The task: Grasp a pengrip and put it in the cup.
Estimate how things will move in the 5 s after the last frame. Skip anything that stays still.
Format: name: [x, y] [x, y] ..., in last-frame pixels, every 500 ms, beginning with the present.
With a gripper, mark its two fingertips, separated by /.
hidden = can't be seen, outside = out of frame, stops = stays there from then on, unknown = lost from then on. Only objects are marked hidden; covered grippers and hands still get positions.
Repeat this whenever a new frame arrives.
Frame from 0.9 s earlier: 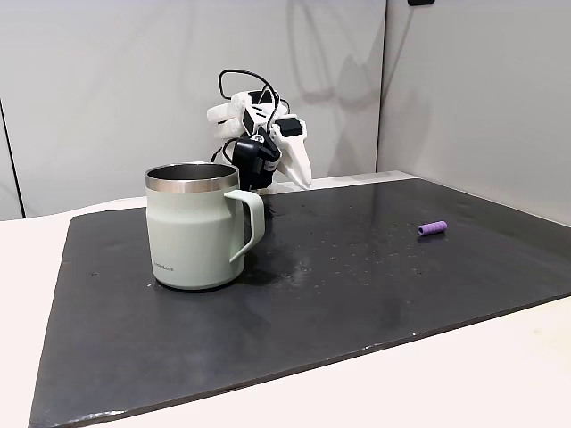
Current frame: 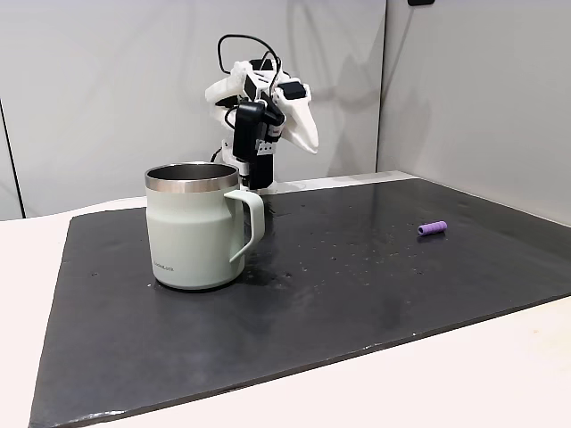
purple pen grip: [433, 228] [433, 228] [433, 228] [433, 228] [434, 228] [438, 229] [442, 229] [445, 216] [438, 142] [378, 99] [287, 80]
white robot gripper: [317, 150]/[314, 152] [346, 120]/[343, 122] [394, 136]/[390, 135] [422, 181]/[406, 178] [444, 218]/[420, 214] [444, 224]/[426, 221] [444, 231]/[433, 227] [445, 218]/[437, 215] [438, 143]/[429, 142] [377, 98]/[369, 99] [283, 79]/[281, 81]

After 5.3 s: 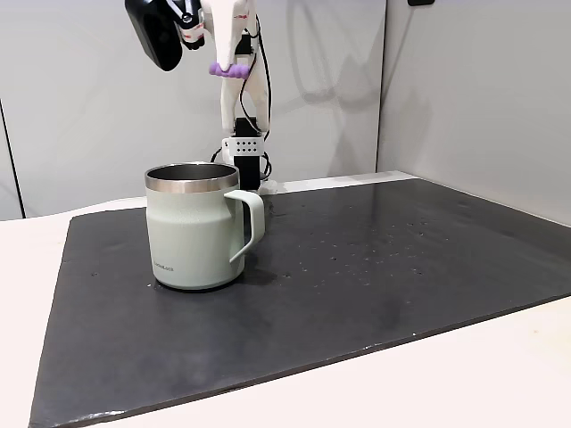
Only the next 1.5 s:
white robot gripper: [224, 70]/[226, 72] [213, 83]/[216, 81] [202, 97]/[207, 90] [195, 105]/[201, 95]

